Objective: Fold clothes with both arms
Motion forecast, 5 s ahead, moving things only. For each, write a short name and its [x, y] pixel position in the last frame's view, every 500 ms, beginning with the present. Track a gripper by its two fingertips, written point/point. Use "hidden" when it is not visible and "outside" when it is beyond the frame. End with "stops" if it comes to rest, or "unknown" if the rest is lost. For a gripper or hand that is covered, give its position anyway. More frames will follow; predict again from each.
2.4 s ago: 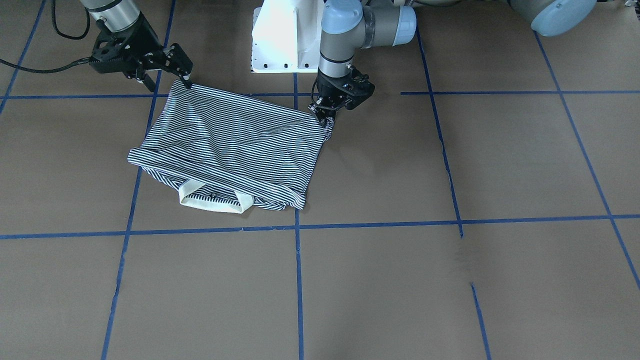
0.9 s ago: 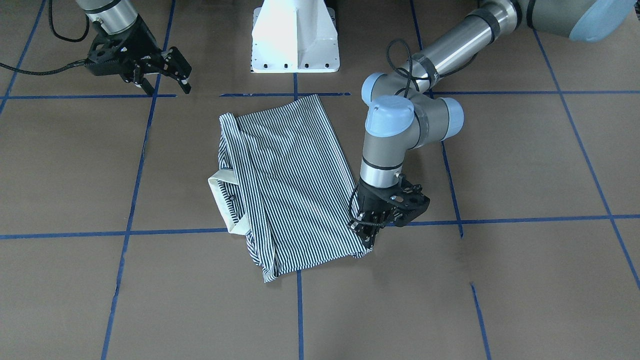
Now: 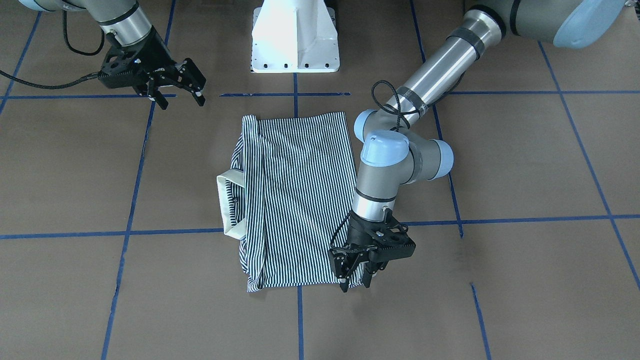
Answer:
robot's left gripper: [360, 287]/[344, 290] [378, 267]/[340, 272] [406, 196]/[366, 197] [412, 163]/[371, 162] [412, 161]/[371, 161] [409, 161]/[369, 160] [407, 159]/[367, 158] [404, 159]/[364, 158] stops
robot's right gripper: [202, 105]/[168, 108] [219, 129]/[183, 132] [244, 149]/[206, 151] [261, 140]/[225, 143] [263, 130]/[230, 134] [258, 130]/[226, 134] [253, 132]/[221, 136] [241, 132]/[208, 135] [216, 136]/[181, 138] [243, 147]/[207, 152] [257, 161]/[223, 166]

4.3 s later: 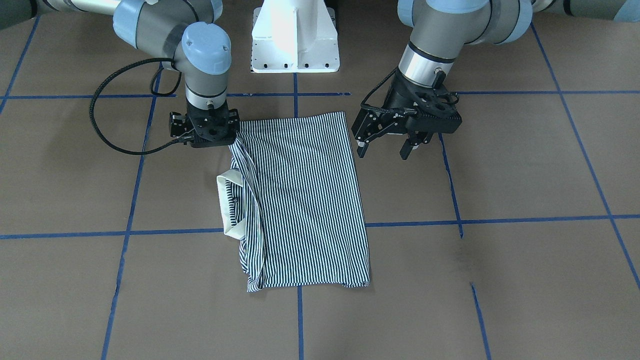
striped shirt with white collar: [299, 202] [299, 202] [299, 202] [293, 202] [277, 201] [260, 200] [255, 200] stops
robot's right gripper: [224, 139]/[188, 143] [258, 158]/[223, 163] [254, 162]/[220, 167] [247, 164]/[213, 169] [219, 174]/[184, 179] [179, 188]/[141, 195] [146, 224]/[104, 235] [191, 233]/[150, 248] [236, 215]/[201, 233] [229, 220]/[195, 237] [221, 222]/[187, 239]

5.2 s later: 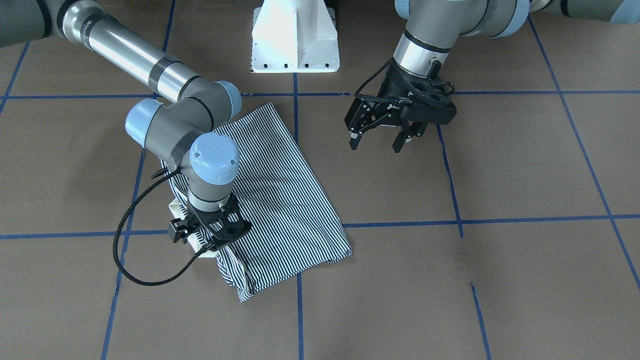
robot's left gripper: [393, 152]/[353, 148] [385, 148]/[346, 145] [380, 145]/[340, 142] [338, 113]/[305, 114] [302, 119]/[273, 125] [290, 120]/[261, 125] [286, 113]/[258, 118] [285, 113]/[256, 118] [282, 114]/[258, 119] [275, 116]/[262, 118] [269, 116]/[268, 117]
robot's right gripper: [219, 223]/[185, 240] [184, 241]/[147, 261] [156, 268]/[113, 291] [174, 248]/[130, 272] [168, 234]/[122, 256] [164, 235]/[118, 257] [161, 236]/[114, 258] [159, 236]/[112, 258] stops

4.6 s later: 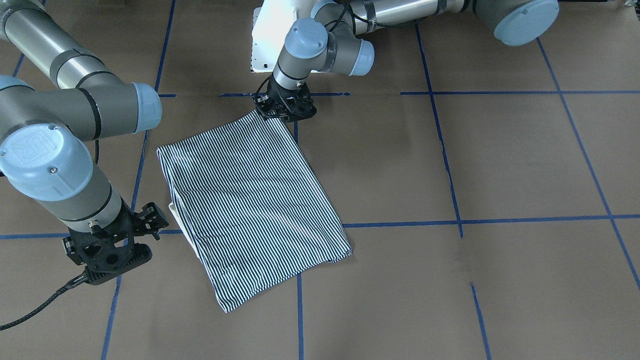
striped shirt with white collar: [253, 205] [255, 204] [258, 203] [261, 201] [269, 197] [276, 194] stops
robot's left gripper: [274, 116]/[263, 118] [269, 116]/[268, 116] [279, 117]/[279, 117] [296, 115]/[296, 115] [310, 108]/[310, 108] [324, 110]/[324, 110] [332, 113]/[332, 113] stops
robot's right gripper: [155, 237]/[108, 258] [155, 237]/[108, 258] [157, 236]/[110, 257] [162, 233]/[115, 253] [183, 215]/[138, 226] [218, 183]/[177, 183] [249, 149]/[216, 138] [265, 137]/[238, 120] [261, 134]/[235, 118] [255, 135]/[229, 118] [255, 135]/[229, 119]

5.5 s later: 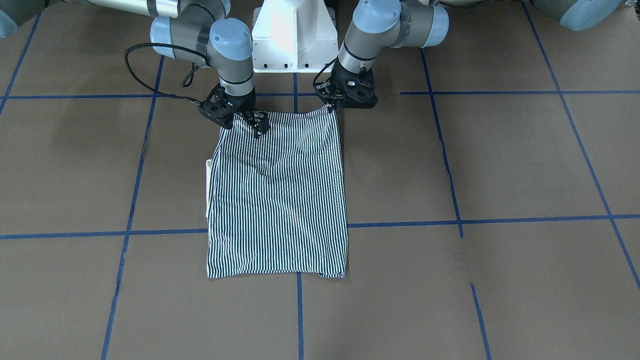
striped shirt with white collar: [277, 195] [277, 195] [277, 195] [277, 195] [277, 195] [279, 191] [284, 181] [289, 167] [292, 161] [291, 173] [291, 182]
robot's left gripper: [330, 112]/[329, 112] [330, 112]/[329, 112] [330, 112]/[329, 112] [330, 112]/[329, 112] [329, 112]/[329, 112] [327, 108]/[327, 108] [323, 84]/[322, 84] [328, 66]/[328, 66] [331, 85]/[330, 85] [336, 116]/[336, 116] [345, 156]/[345, 156]
robot's right gripper: [258, 136]/[232, 121] [257, 136]/[234, 123] [255, 135]/[239, 125] [254, 136]/[240, 128] [251, 133]/[249, 131] [255, 129]/[253, 128] [262, 109]/[261, 108] [263, 90]/[262, 90] [262, 108]/[261, 107] [265, 136]/[264, 136] [264, 173]/[263, 172]

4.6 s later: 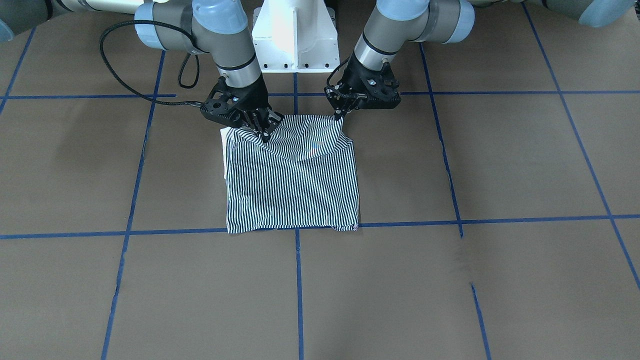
striped shirt with white collar: [291, 175] [291, 183] [292, 191] [292, 192] [292, 192] [292, 192] [291, 193] [289, 197] [287, 200] stops
robot's left gripper: [337, 119]/[337, 119] [351, 176]/[350, 176] [405, 241]/[384, 248] [425, 204]/[392, 210] [446, 178]/[411, 182] [461, 178]/[425, 181] [466, 177]/[429, 181] [466, 177]/[430, 181] [467, 177]/[431, 181] [475, 180]/[438, 185] [545, 194]/[501, 197]
robot's right gripper: [266, 140]/[265, 139] [263, 189]/[261, 188] [248, 255]/[220, 243] [251, 241]/[212, 229] [269, 199]/[228, 194] [317, 170]/[281, 169] [328, 182]/[294, 182] [322, 192]/[288, 193] [308, 230]/[271, 234] [289, 265]/[248, 271] [226, 273]/[178, 282]

